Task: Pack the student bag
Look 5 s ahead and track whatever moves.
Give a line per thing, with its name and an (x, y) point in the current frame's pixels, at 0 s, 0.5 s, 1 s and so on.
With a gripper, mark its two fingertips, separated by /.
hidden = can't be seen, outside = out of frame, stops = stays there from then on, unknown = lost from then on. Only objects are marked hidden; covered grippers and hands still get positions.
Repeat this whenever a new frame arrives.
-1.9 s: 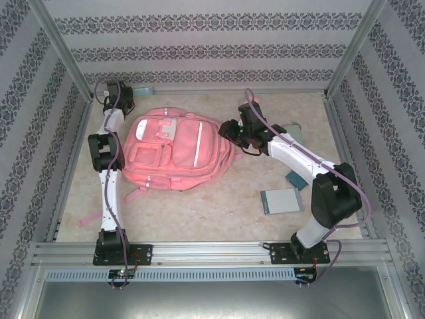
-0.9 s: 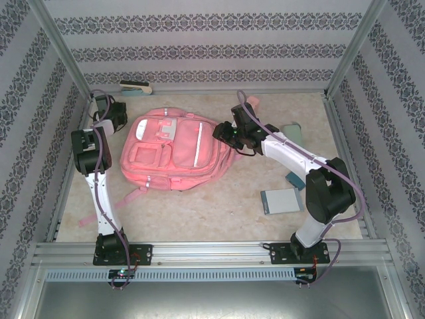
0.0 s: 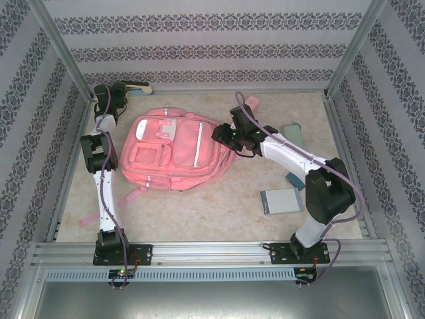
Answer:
robot's left gripper: (124, 92)/(123, 86) (124, 90)/(124, 85) (124, 87)/(123, 81) (125, 89)/(124, 84) (124, 88)/(124, 87) (125, 96)/(125, 96) (123, 88)/(122, 82) (132, 91)/(131, 85) stops

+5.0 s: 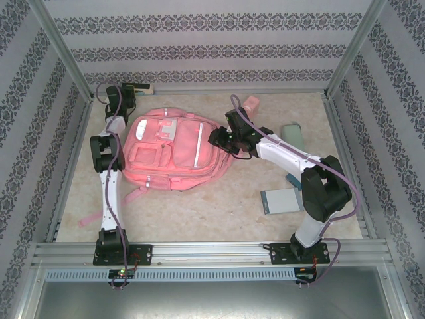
blue and cream stapler: (137, 89) (137, 88) (138, 93) (141, 102) (141, 102) (141, 102) (141, 102) (133, 107) (124, 114) (116, 120) (114, 125)
robot's left gripper: (131, 90)/(131, 88) (131, 89)/(131, 88) (130, 83)/(130, 83) (129, 82)/(128, 79) (128, 95)/(130, 88) (134, 101)/(135, 95) (136, 94)/(137, 87) (135, 105)/(136, 98) (129, 110)/(130, 103) (111, 122)/(114, 116) (104, 116)/(108, 110)

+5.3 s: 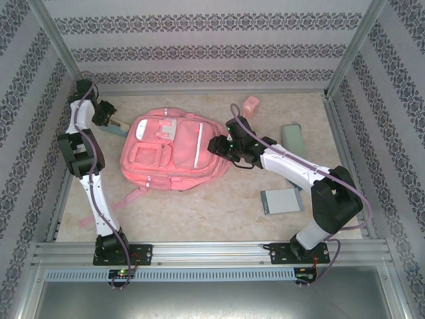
blue and cream stapler: (114, 125) (114, 125) (113, 129) (112, 135) (113, 132) (121, 119) (157, 117) (172, 123) (176, 128) (200, 137) (252, 141)
robot's left gripper: (109, 121)/(113, 114) (110, 122)/(115, 116) (113, 126)/(115, 124) (112, 132)/(117, 129) (115, 131)/(117, 130) (114, 111)/(115, 109) (159, 111)/(160, 110) (174, 116)/(175, 114) (173, 121)/(175, 118) (169, 120)/(177, 113) (193, 138)/(203, 136)
robot's right gripper: (211, 148)/(219, 151) (211, 148)/(219, 151) (211, 147)/(219, 151) (211, 147)/(219, 151) (211, 147)/(219, 151) (207, 146)/(216, 149) (191, 130)/(203, 132) (177, 136)/(188, 137) (176, 138)/(182, 138) (201, 150)/(209, 151) (249, 154)/(256, 157)

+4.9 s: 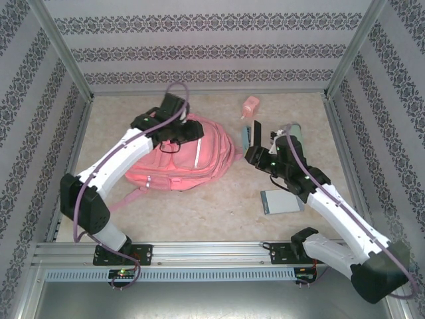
pink backpack: (177, 149) (177, 149) (177, 149) (178, 147) (179, 145) (179, 145) (182, 144) stops
blue and cream stapler: (251, 140) (255, 147) (259, 154) (237, 150) (216, 147) hidden hidden hidden hidden hidden hidden
robot's left gripper: (191, 136)/(200, 133) (208, 151)/(217, 153) (206, 154)/(207, 154) (194, 130)/(194, 130) (189, 130)/(189, 130) (191, 129)/(192, 129) stops
robot's right gripper: (247, 153)/(254, 156) (258, 162)/(265, 165) (257, 165)/(263, 169) (245, 165)/(251, 169) (211, 153)/(217, 156) (196, 155)/(206, 162) (213, 148)/(226, 156) (271, 159)/(286, 171) (294, 167)/(312, 183) (288, 171)/(306, 185) (290, 171)/(302, 179)

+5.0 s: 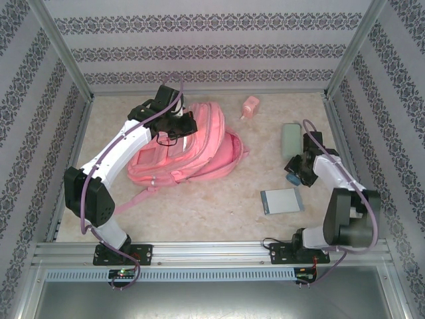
dark teal wallet: (297, 173) (261, 153) hidden hidden (208, 152) (207, 153) (206, 152) (205, 151) stops
pale green case: (292, 142) (292, 142) (292, 142) (292, 142) (292, 142) (292, 142) (292, 142) (292, 142) (289, 142) (266, 134) (226, 133)
robot's left gripper: (194, 129)/(195, 129) (190, 126)/(190, 126) (190, 128)/(191, 128) (191, 128)/(192, 127) (189, 128)/(189, 128) (188, 128)/(189, 127) (183, 124)/(183, 124) (181, 123)/(181, 123) (181, 124)/(181, 123) (179, 123)/(180, 123) (174, 122)/(174, 122)
robot's right gripper: (291, 171)/(303, 180) (255, 158)/(268, 163) (217, 150)/(230, 153) (198, 155)/(211, 157) (190, 156)/(208, 159) (211, 145)/(231, 150) (265, 134)/(285, 143) (282, 141)/(303, 150) (281, 147)/(300, 154) (266, 142)/(282, 146) (223, 146)/(237, 141)

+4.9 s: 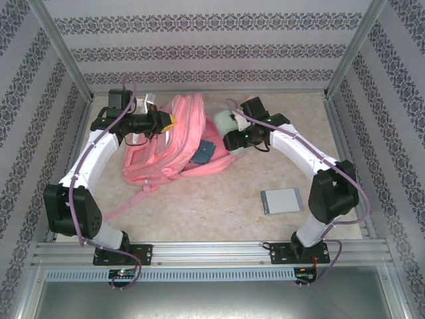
dark teal wallet: (203, 152) (201, 155) (201, 156) (201, 156) (200, 157) (198, 159) stops
pale green case: (230, 132) (212, 134) (209, 132) (209, 133) (208, 134) (205, 136) (207, 136) (207, 137) (205, 138) stops
robot's right gripper: (229, 144)/(243, 140) (209, 146)/(222, 138) (207, 141)/(222, 131) (211, 137)/(228, 127) (209, 137)/(222, 131) (203, 141)/(213, 136) (207, 139)/(221, 133) (220, 124)/(234, 122) (213, 136)/(227, 133) (220, 130)/(235, 127) (220, 138)/(232, 136)

